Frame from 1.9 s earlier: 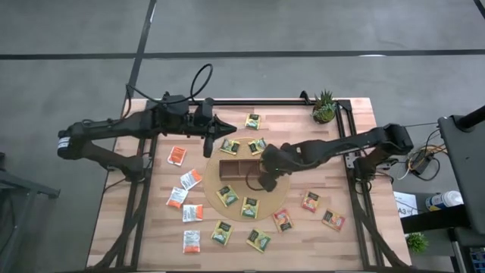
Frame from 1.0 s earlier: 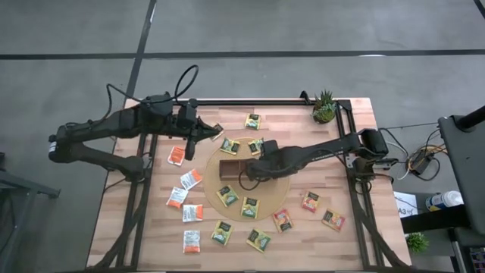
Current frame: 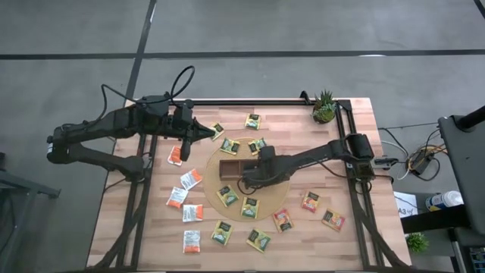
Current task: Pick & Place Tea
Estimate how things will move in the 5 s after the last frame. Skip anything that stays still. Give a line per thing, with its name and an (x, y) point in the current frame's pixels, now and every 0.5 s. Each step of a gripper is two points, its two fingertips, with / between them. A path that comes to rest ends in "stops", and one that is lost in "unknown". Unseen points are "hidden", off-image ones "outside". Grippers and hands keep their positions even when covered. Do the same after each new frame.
robot's right gripper: (264, 161)/(264, 161) (265, 159)/(266, 159) (265, 160)/(267, 159) (261, 159)/(269, 158) (263, 161)/(270, 156) (280, 175)/(285, 166) (303, 183)/(312, 180) (314, 190)/(324, 191) (310, 201)/(319, 202) (310, 203)/(319, 204) (307, 197)/(316, 198)

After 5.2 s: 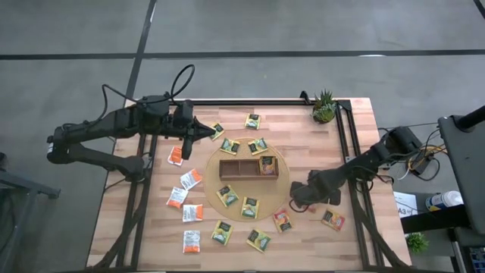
robot's right gripper: (306, 197)/(315, 199) (309, 198)/(312, 198) (308, 191)/(308, 191) (290, 173)/(290, 173) (274, 159)/(274, 159) (261, 159)/(261, 159) (262, 157)/(262, 157) (265, 157)/(265, 157) stops

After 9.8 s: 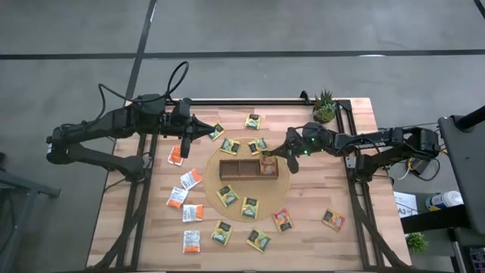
robot's right gripper: (271, 153)/(271, 153) (272, 155)/(272, 155) (272, 154)/(272, 154) (272, 153)/(272, 153) (272, 154)/(272, 154) (269, 157)/(269, 157) (269, 157)/(269, 157) (269, 158)/(269, 156) (268, 155)/(268, 151) (269, 160)/(269, 160) (268, 168)/(268, 168)

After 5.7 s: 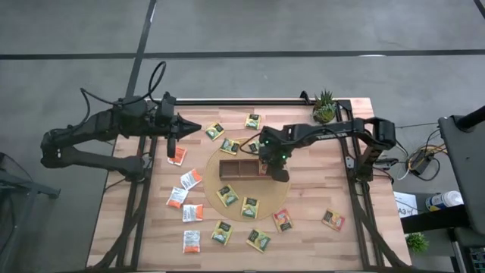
robot's right gripper: (266, 174)/(266, 174) (266, 175)/(266, 175) (265, 173)/(265, 173) (263, 172)/(263, 172) (263, 171)/(263, 171) (263, 166)/(263, 166) (263, 166)/(263, 166) (265, 167)/(265, 167) (277, 176)/(277, 176) (287, 202)/(287, 201) (304, 218)/(306, 209)

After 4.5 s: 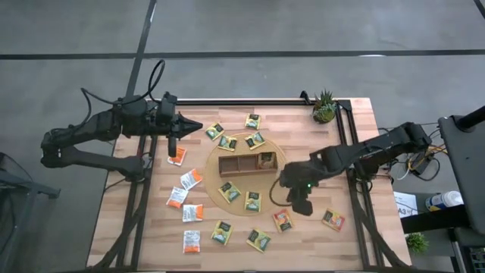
orange tea bag: (333, 220) (333, 220) (333, 220) (333, 220) (333, 220) (333, 220) (333, 219) (332, 218) (328, 217) (315, 206) (299, 190)
robot's left gripper: (203, 125)/(203, 125) (204, 126)/(204, 126) (205, 127)/(205, 127) (206, 126)/(206, 126) (207, 126)/(207, 126) (208, 126)/(208, 126) (208, 126)/(208, 126) (208, 126)/(208, 126) (208, 126)/(208, 126) (212, 121)/(212, 121) (221, 124)/(221, 125)
robot's right gripper: (287, 202)/(287, 201) (304, 218)/(306, 209) (329, 230)/(331, 218) (334, 224)/(337, 213) (329, 221)/(334, 210) (330, 226)/(335, 212) (327, 226)/(332, 212) (328, 219)/(329, 217) (326, 219)/(326, 219) (314, 210)/(314, 210) (295, 189)/(295, 189)

